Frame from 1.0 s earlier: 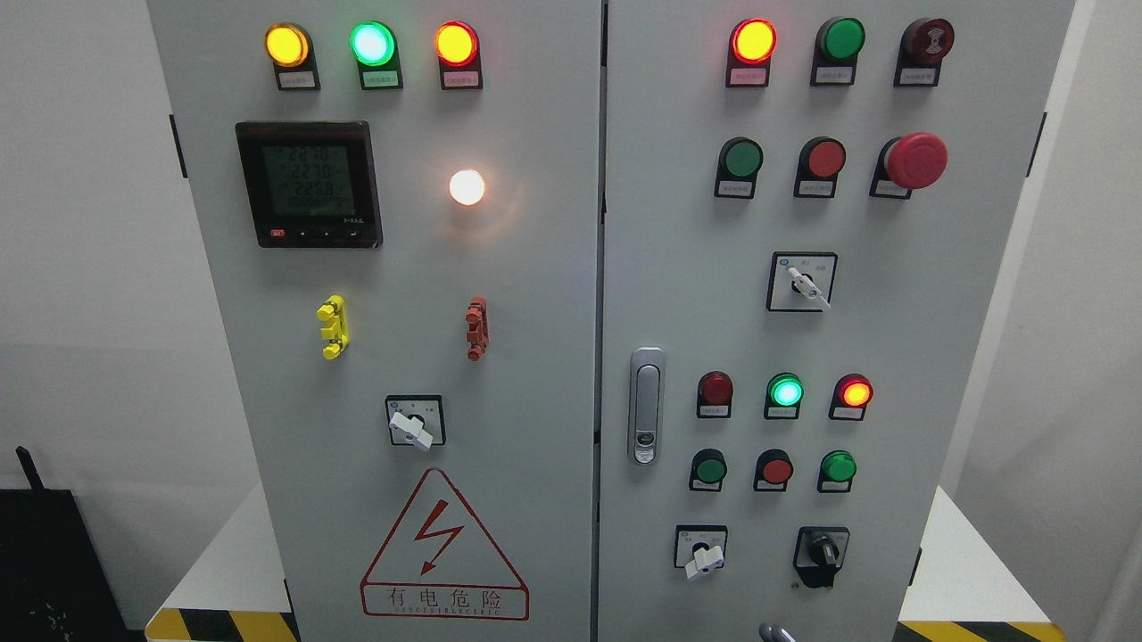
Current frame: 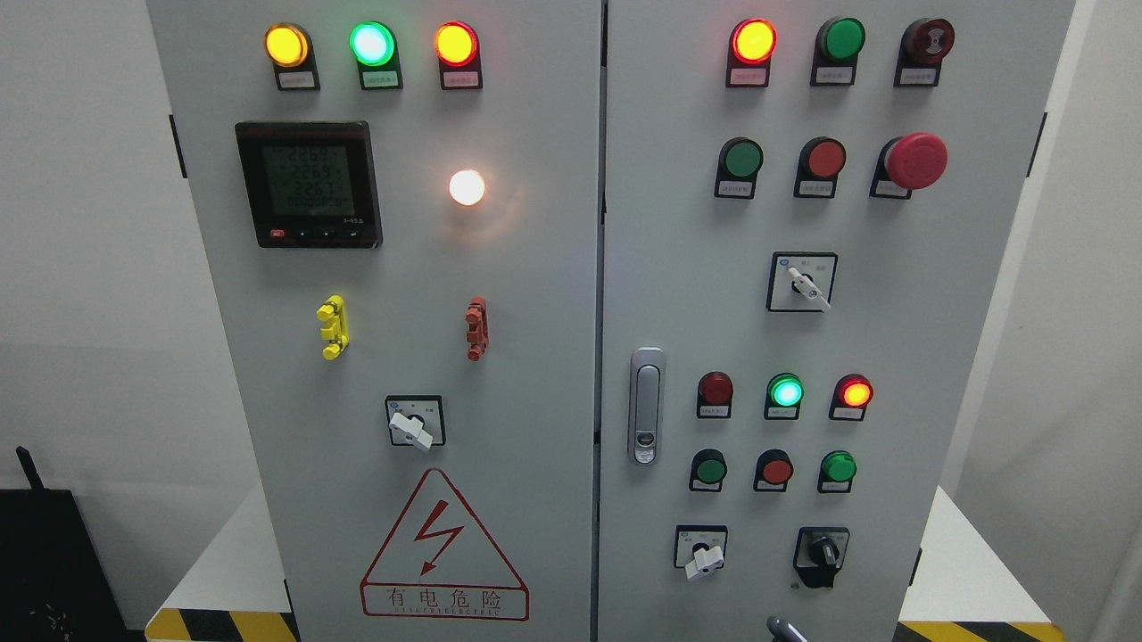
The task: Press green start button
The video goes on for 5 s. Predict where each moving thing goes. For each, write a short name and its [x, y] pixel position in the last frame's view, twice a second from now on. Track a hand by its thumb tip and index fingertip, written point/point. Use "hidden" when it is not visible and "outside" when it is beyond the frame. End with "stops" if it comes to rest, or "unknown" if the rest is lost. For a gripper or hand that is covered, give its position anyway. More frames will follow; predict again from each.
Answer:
robot hand: [760, 640]/[773, 622] [753, 640]/[770, 594] [746, 640]/[768, 565] [739, 640]/[765, 537] [727, 621]/[755, 520] [715, 601]/[745, 504] [707, 584]/[736, 491] [704, 572]/[729, 483] [701, 561]/[722, 476] [698, 555]/[717, 470] [696, 552]/[714, 466]

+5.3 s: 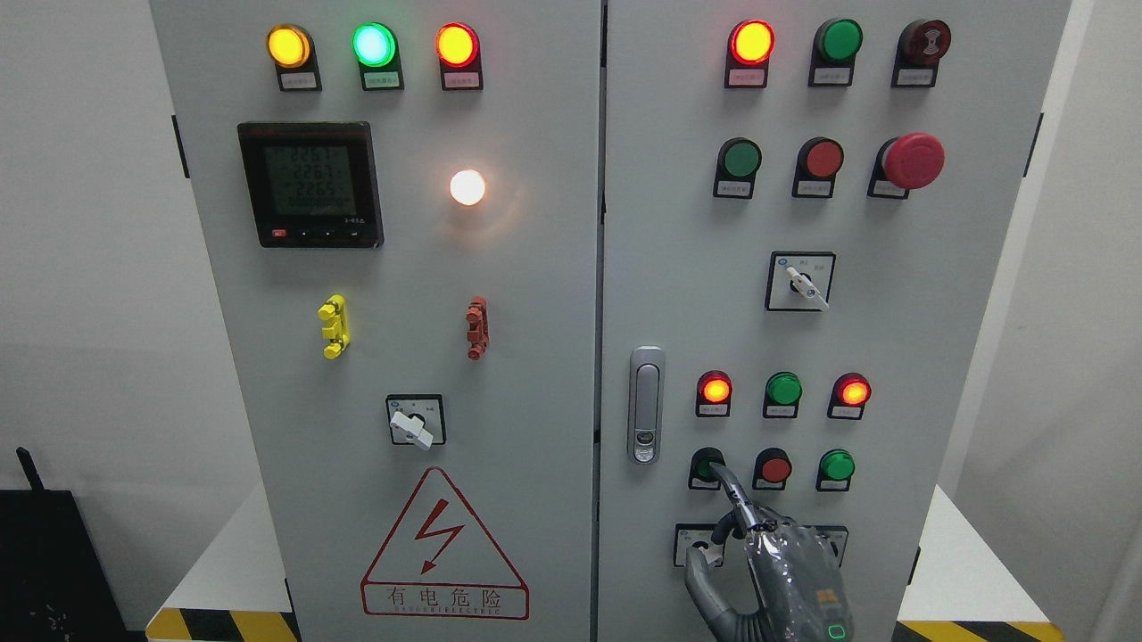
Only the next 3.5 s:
robot hand: [694, 551]/[712, 464] [696, 555]/[716, 469] [707, 565]/[723, 481] [733, 568]/[751, 484] [755, 578]/[782, 498] [764, 600]/[777, 513] [774, 622]/[772, 529] [780, 635]/[769, 539]

